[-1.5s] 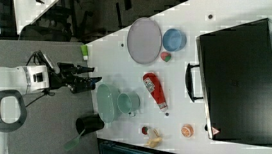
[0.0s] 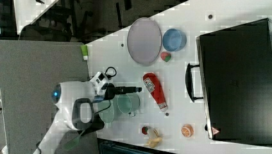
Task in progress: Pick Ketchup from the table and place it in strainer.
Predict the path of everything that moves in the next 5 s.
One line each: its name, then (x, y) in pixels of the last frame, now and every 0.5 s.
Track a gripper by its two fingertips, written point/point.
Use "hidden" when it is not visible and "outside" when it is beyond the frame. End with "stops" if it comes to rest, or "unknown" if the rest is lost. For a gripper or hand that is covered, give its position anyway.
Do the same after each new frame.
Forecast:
red ketchup bottle: (155, 91) (155, 91) (154, 89) (152, 88) (140, 88) (126, 91) (112, 96) (97, 101) (101, 103) (108, 104) (109, 104)
black two-finger gripper: (142, 89)/(139, 90) (151, 82)/(148, 83) (155, 84)/(152, 85) (157, 86)/(153, 87) (146, 86)/(143, 87) (132, 89)/(129, 90) (117, 95)/(115, 96) (102, 101)/(100, 101) (104, 103)/(102, 103) (110, 105)/(108, 104) (101, 100)/(104, 97)

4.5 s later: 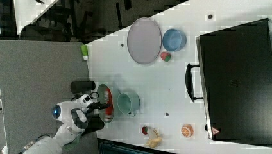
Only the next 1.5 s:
black two-finger gripper: (110, 105)/(108, 104) (101, 100)/(104, 97) (96, 94)/(104, 96) (93, 85)/(105, 99)

